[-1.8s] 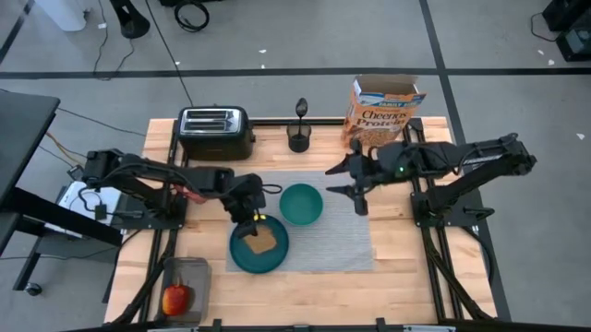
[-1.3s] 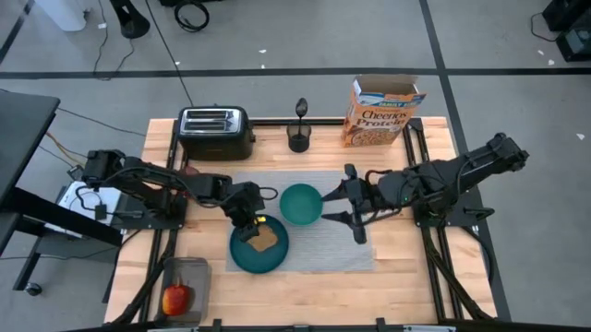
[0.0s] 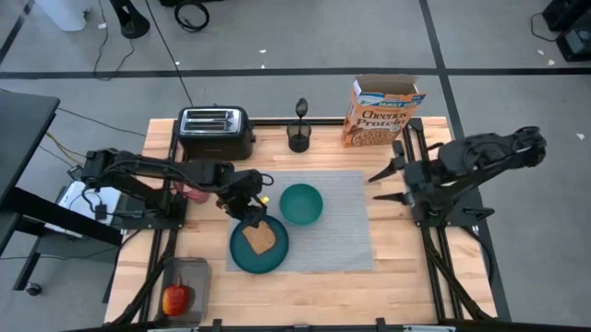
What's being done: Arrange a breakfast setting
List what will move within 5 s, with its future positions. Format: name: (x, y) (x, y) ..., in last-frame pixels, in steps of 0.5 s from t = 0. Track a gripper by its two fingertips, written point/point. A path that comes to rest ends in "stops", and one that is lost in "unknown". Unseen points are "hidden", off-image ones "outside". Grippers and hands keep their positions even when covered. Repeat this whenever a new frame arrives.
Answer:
translucent red cup: (192, 188) (192, 188) (192, 188) (194, 182) (192, 176) (190, 169) (188, 163) (188, 163) (188, 164) (195, 162) (227, 175)
robot's left gripper: (249, 222)/(258, 227) (229, 187)/(241, 191) (198, 176)/(210, 179) (198, 182)/(209, 184) (188, 178)/(200, 181) (184, 162)/(196, 163) (192, 153)/(204, 155) (188, 151)/(199, 152) (193, 165)/(196, 165) (205, 163)/(205, 163) (241, 185)/(241, 185)
robot's right gripper: (372, 198)/(368, 182) (382, 185)/(378, 169) (375, 177)/(373, 161) (358, 174)/(356, 159) (354, 171)/(353, 156) (354, 172)/(353, 156) (354, 172)/(353, 157) (355, 172)/(354, 157) (362, 168)/(361, 153) (369, 160)/(369, 139) (322, 183)/(320, 154)

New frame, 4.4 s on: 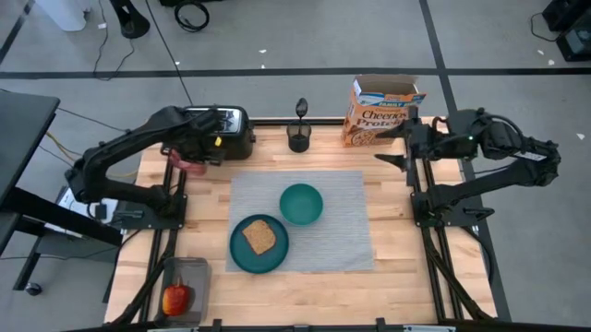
translucent red cup: (188, 160) (220, 172) (252, 185) (272, 193) hidden hidden (290, 187) (320, 171) (358, 162) (348, 160) (333, 167)
robot's left gripper: (200, 162)/(200, 162) (233, 180)/(233, 180) (259, 187)/(260, 187) (273, 201)/(273, 201) (281, 203)/(281, 203) (285, 204)/(286, 204) (281, 196)/(285, 204) (255, 158)/(263, 168) (276, 157)/(286, 165) (281, 158)/(292, 166) (272, 160)/(282, 169)
robot's right gripper: (372, 156)/(373, 137) (333, 178)/(331, 149) (292, 202)/(289, 174) (278, 212)/(276, 185) (281, 213)/(278, 187) (281, 214)/(278, 189) (281, 206)/(280, 182) (321, 192)/(323, 171) (344, 175)/(353, 157) (335, 173)/(344, 157) (324, 180)/(332, 164)

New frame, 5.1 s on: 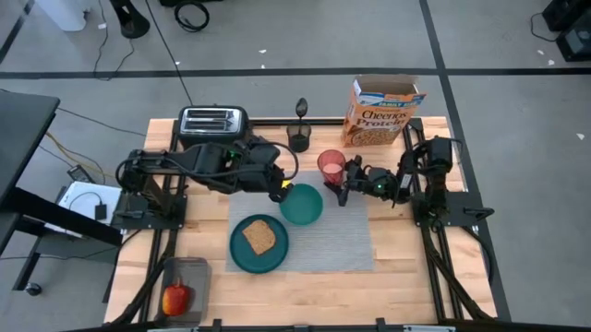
robot's left gripper: (272, 160)/(282, 169) (268, 162)/(279, 171) (265, 160)/(276, 169) (262, 159)/(273, 167) (260, 159)/(271, 167) (255, 159)/(265, 167) (243, 224)/(252, 233) (194, 295)/(214, 303) (180, 274)/(200, 276) (174, 277)/(189, 279) (174, 282)/(187, 284)
robot's right gripper: (323, 181)/(330, 164) (325, 181)/(332, 165) (328, 183)/(336, 166) (334, 188)/(342, 170) (340, 195)/(347, 178) (345, 206)/(352, 191) (356, 236)/(357, 218) (350, 234)/(351, 215) (349, 238)/(349, 219) stops

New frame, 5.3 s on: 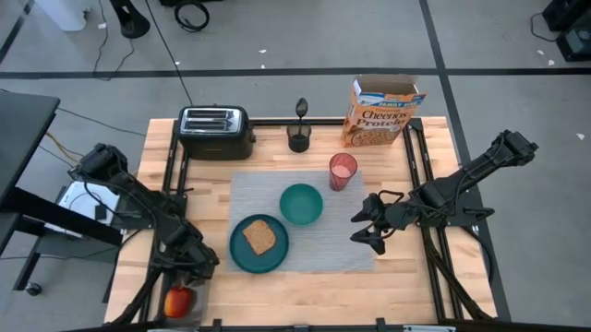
red apple: (178, 302) (176, 300) (180, 300) (179, 299) (179, 301) (179, 303) (178, 304) (176, 305) (176, 290) (203, 240) (238, 195)
robot's left gripper: (173, 283)/(184, 286) (176, 285)/(184, 287) (168, 281)/(179, 283) (174, 278)/(185, 281) (184, 279)/(193, 284) (183, 285)/(190, 290) (185, 285)/(188, 288) (186, 288)/(187, 289) (187, 283)/(187, 284) (215, 224)/(216, 225) (232, 179)/(233, 180)
robot's right gripper: (350, 239)/(350, 221) (349, 239)/(350, 221) (350, 239)/(351, 221) (349, 238)/(351, 222) (348, 235)/(350, 220) (345, 231)/(349, 216) (345, 230)/(348, 215) (345, 231)/(348, 216) (343, 219)/(347, 205) (338, 210)/(341, 198) (338, 210)/(341, 198)

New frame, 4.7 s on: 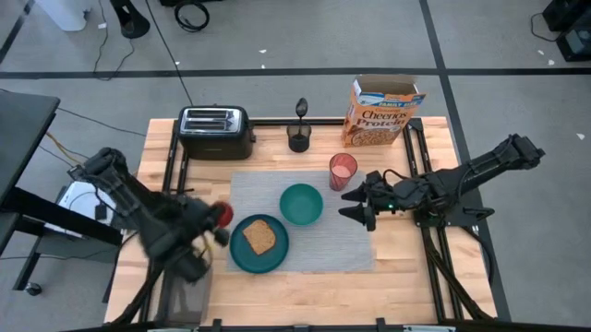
red apple: (221, 214) (249, 182) (260, 169) hidden hidden hidden hidden (258, 184) stops
robot's left gripper: (224, 203)/(224, 203) (250, 172)/(250, 172) (262, 158)/(262, 158) (262, 168)/(263, 168) (263, 173)/(263, 173) (260, 173)/(262, 174) (255, 170)/(262, 172) (268, 160)/(277, 164) (285, 126)/(295, 129) (297, 103)/(307, 104) (290, 95)/(299, 96)
robot's right gripper: (338, 210)/(340, 197) (339, 211)/(340, 199) (343, 220)/(342, 207) (345, 224)/(343, 211) (345, 223)/(343, 210) (345, 224)/(343, 211) (345, 224)/(343, 210) (342, 217)/(341, 202) (343, 191)/(346, 176) (345, 183)/(348, 165) (344, 178)/(347, 160)

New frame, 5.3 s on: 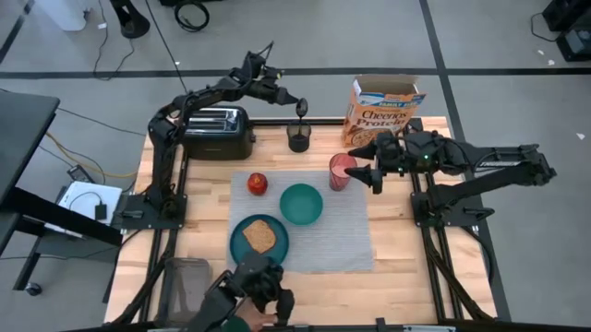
metal spoon: (301, 117) (301, 117) (303, 117) (302, 115) (303, 113) (306, 107) (310, 111) (320, 164) (327, 195) stops
robot's left gripper: (293, 100)/(299, 102) (300, 109)/(304, 113) (304, 111)/(306, 113) (306, 110)/(306, 110) (309, 108)/(309, 108) (308, 91)/(308, 91) (307, 114)/(307, 114) (306, 182)/(305, 182) (303, 214)/(303, 214) stops
robot's right gripper: (343, 169)/(347, 153) (342, 156)/(348, 143) (342, 151)/(348, 139) (342, 152)/(348, 139) (342, 152)/(348, 139) (342, 154)/(348, 138) (351, 163)/(344, 143) (358, 185)/(346, 175) (371, 176)/(358, 188) (354, 178)/(350, 191) (347, 180)/(345, 186)

